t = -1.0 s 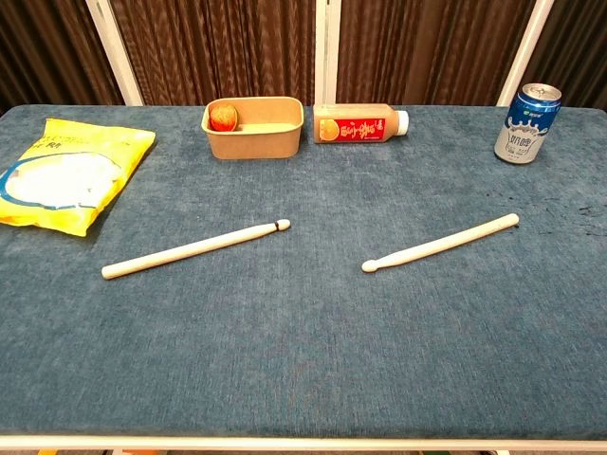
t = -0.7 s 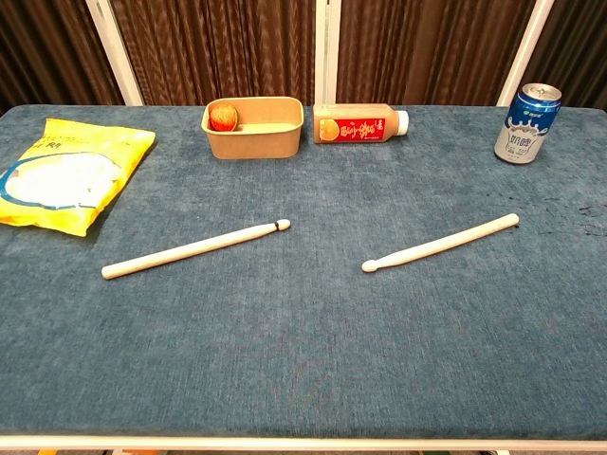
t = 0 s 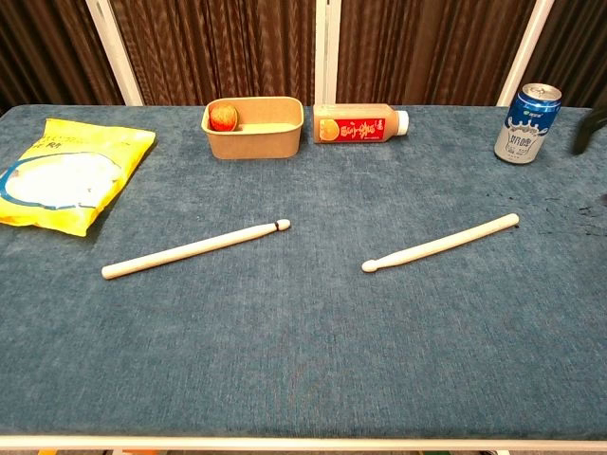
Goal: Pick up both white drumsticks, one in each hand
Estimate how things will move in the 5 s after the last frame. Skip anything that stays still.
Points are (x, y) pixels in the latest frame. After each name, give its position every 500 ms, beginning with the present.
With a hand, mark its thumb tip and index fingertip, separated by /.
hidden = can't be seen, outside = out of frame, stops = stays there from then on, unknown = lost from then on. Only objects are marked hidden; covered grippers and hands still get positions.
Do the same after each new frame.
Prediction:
white drumstick: (442, 244) (442, 244) (442, 244) (441, 244) (439, 243) (440, 235) (492, 149) (577, 62) (577, 71) (577, 84) (577, 89)
left hand: outside outside outside outside outside outside outside (121, 238)/(142, 190) (159, 258)/(173, 219) (165, 262)/(171, 223) (156, 265)/(159, 229)
right hand: (602, 199)/(577, 153) (504, 238)/(481, 210) (484, 241)/(469, 222) (481, 239)/(473, 225) (479, 238)/(470, 226) (480, 230)/(471, 218) (521, 173)/(509, 155) outside outside outside outside

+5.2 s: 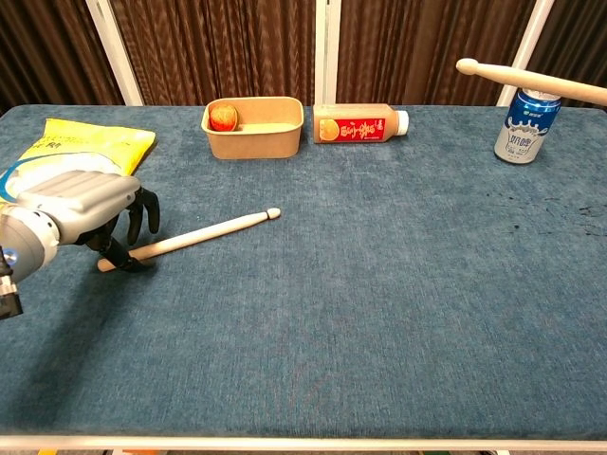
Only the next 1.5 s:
white drumstick: (577, 91) (578, 93) (581, 96) (587, 98)
left hand: (153, 266)/(155, 231) (149, 261)/(148, 242) (147, 256)/(147, 240) (149, 250)/(149, 236)

